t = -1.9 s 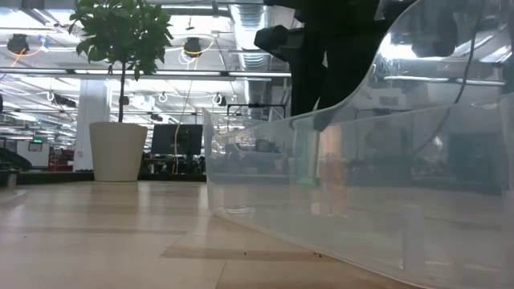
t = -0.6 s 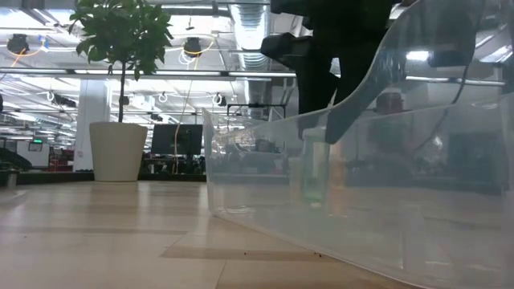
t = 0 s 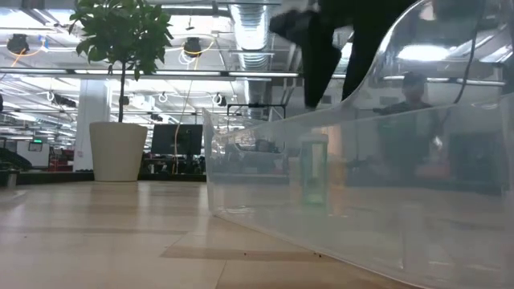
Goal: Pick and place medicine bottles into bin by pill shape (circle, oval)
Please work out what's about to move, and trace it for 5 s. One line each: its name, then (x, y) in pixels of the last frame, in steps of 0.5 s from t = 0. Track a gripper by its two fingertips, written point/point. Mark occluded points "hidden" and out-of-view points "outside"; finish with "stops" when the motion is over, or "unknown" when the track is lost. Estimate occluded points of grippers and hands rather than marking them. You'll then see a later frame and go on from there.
robot's left gripper: outside outside outside (131, 57)/(120, 28) (136, 89)/(126, 64) (139, 87)/(131, 75) (139, 86)/(135, 81) (142, 61)/(129, 53) (141, 76)/(127, 66) stops
robot's right gripper: (344, 109)/(311, 108) (331, 64)/(322, 68) (336, 131)/(329, 131) (335, 149)/(326, 148) (333, 149)/(324, 148) stops

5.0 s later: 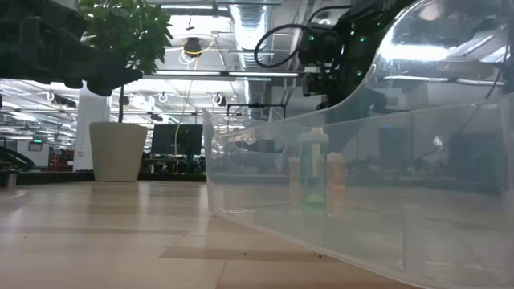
orange pill bottle: (337, 173) (337, 173) (337, 170) (337, 166) (343, 104) (366, 15) (360, 84) (392, 132) (361, 148) (342, 152) (352, 152)
robot's right gripper: (331, 150)/(324, 150) (333, 166)/(326, 165) (334, 166)/(327, 165) (335, 157)/(330, 157) (342, 97)/(335, 101) outside/(352, 7) (368, 55)/(346, 68) (394, 102)/(369, 112) (367, 124)/(349, 129) (345, 129)/(330, 134) (351, 128)/(335, 133)

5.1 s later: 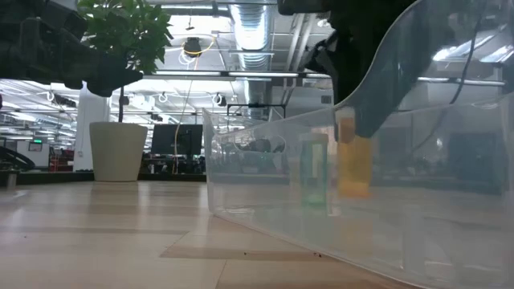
orange pill bottle: (354, 153) (369, 171) stops
robot's right gripper: (358, 130)/(341, 134) (372, 153)/(354, 154) (382, 152)/(352, 154) (390, 88)/(357, 101) (314, 77)/(303, 80) (291, 128)/(287, 128) (288, 138)/(285, 139) (293, 160)/(290, 160) (293, 160)/(289, 160) (300, 172)/(297, 172) (295, 169)/(292, 168)

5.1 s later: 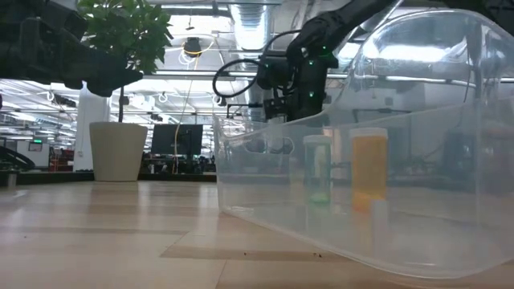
yellow pill bottle: (296, 174) (296, 174) (298, 142) (301, 88) (301, 62) (293, 134) (288, 154) (289, 164) (288, 170) (285, 169) (284, 168)
robot's right gripper: (295, 167)/(292, 167) (294, 164)/(292, 163) (297, 148)/(294, 149) (308, 36)/(301, 45) (306, 36)/(293, 45) (301, 114)/(287, 116) (292, 125)/(278, 126) (297, 136)/(282, 136) (305, 139)/(289, 140) (320, 135)/(295, 136) (314, 49)/(301, 54)

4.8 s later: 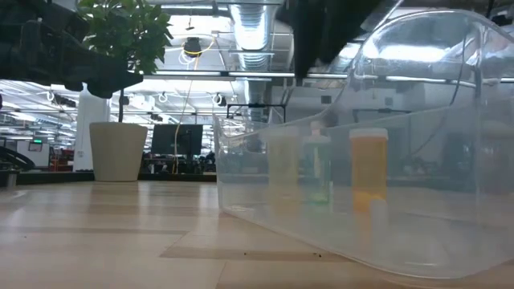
red pill bottle: hidden hidden hidden hidden hidden hidden hidden (333, 92) (381, 21) (401, 110) (404, 162)
robot's right gripper: (326, 76)/(301, 86) (315, 71)/(312, 74) (325, 143)/(326, 143) (324, 165)/(324, 162) (321, 164)/(322, 163) (322, 164)/(322, 163) (320, 155)/(320, 155) (323, 69)/(322, 74) outside (412, 74)/(390, 79) (410, 145)/(388, 142)

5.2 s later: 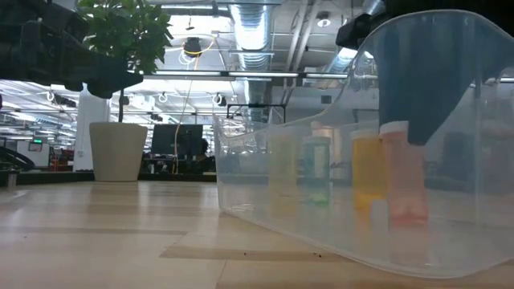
red pill bottle: (405, 174) (415, 173) (424, 171) stops
robot's right gripper: (413, 141)/(389, 138) (441, 95)/(390, 102) outside (421, 36)/(416, 48) outside/(443, 27) outside/(478, 11) (468, 9)/(435, 32) (429, 57)/(410, 72) (434, 56)/(413, 71) stops

